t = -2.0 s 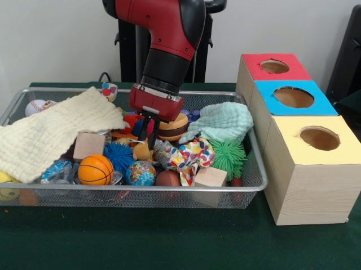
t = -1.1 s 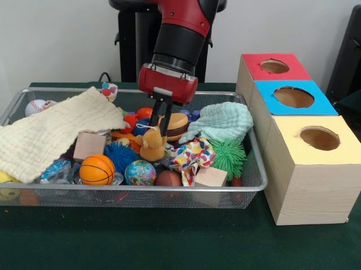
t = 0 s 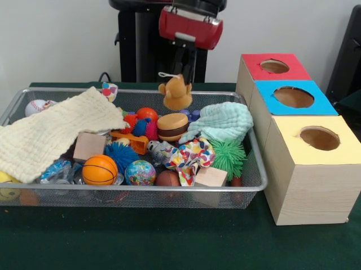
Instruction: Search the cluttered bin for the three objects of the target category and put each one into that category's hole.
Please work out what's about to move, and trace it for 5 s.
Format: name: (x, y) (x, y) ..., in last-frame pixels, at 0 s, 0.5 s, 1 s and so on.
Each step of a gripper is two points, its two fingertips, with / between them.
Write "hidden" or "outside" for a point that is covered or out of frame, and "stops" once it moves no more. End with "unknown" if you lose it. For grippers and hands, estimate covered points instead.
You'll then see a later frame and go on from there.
tan plush monkey: (177, 93) (197, 70) (231, 53) (257, 40) (254, 43) (253, 46) (261, 42) (256, 40) (253, 42) (259, 33) (263, 33)
gripper: (177, 80)/(177, 80) (200, 55)/(200, 55) (239, 38)/(239, 38) (263, 27)/(263, 27) (254, 33)/(254, 33) (252, 39)/(252, 39) (269, 33)/(269, 33) (257, 30)/(257, 30) (253, 35)/(253, 35) (260, 23)/(260, 23) (262, 23)/(262, 23)

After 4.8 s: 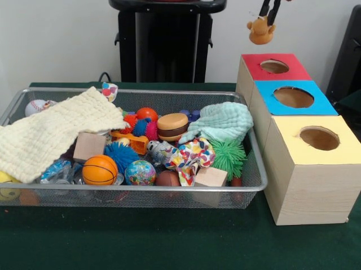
tan plush monkey: (261, 32) (265, 35) (267, 44) (266, 55) (270, 60) (276, 61) (281, 59) (274, 65) (271, 68) stops
gripper: (261, 22)/(261, 22) (265, 24)/(265, 24) (268, 33)/(268, 33) (267, 46)/(267, 46) (273, 52)/(273, 52) (279, 51)/(279, 51) (285, 49)/(285, 49) (269, 61)/(269, 61) (270, 63)/(270, 63) (275, 67)/(259, 58) (271, 62)/(255, 53)

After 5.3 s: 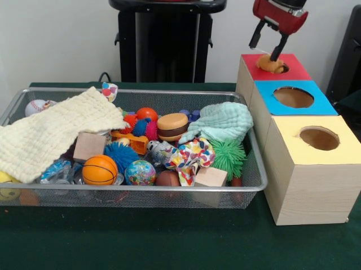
gripper: (267, 58)/(251, 48) (265, 57)/(249, 48) (265, 60)/(248, 51) (217, 66)/(201, 55) (186, 83)/(169, 73) (184, 93)/(167, 84) (162, 102)/(144, 93) (137, 106)/(118, 98) (126, 103)/(105, 96) (123, 99)/(100, 93) (124, 100)/(100, 95)

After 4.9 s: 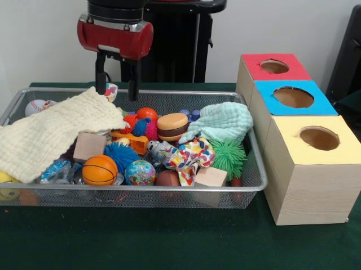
gripper: (124, 100)/(101, 94) (115, 101)/(90, 96) (82, 99)/(57, 93) (57, 108)/(33, 101) (61, 123)/(38, 116) (73, 133)/(50, 127) (90, 146)/(68, 141) (93, 152)/(72, 148) (94, 152)/(72, 148) (82, 135)/(60, 129) (110, 123)/(91, 119)

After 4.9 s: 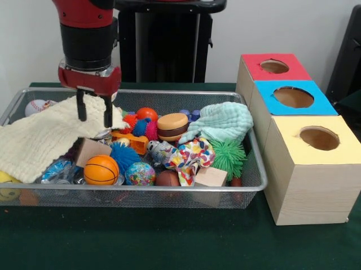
orange plastic toy: (131, 142) (131, 142) (131, 142) (131, 142) (131, 142) (131, 142) (130, 143) (127, 143) (126, 142) (125, 139) (124, 137)
gripper: (102, 126)/(82, 122) (150, 111)/(131, 108) (179, 115)/(160, 114) (160, 117)/(140, 114) (137, 124)/(118, 120) (148, 137)/(130, 134) (153, 140)/(135, 138) (148, 141)/(129, 139) (145, 140)/(127, 137) (144, 138)/(125, 134) (141, 137)/(123, 132)

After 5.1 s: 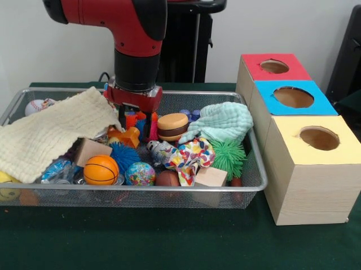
gripper: (141, 136)/(122, 132) (144, 133)/(126, 128) (155, 122)/(137, 117) (142, 128)/(123, 124) (150, 133)/(130, 130) (164, 153)/(143, 150) (157, 162)/(137, 159) (141, 162)/(121, 158) (131, 153)/(111, 149) (129, 148)/(109, 143) (128, 148)/(109, 143)

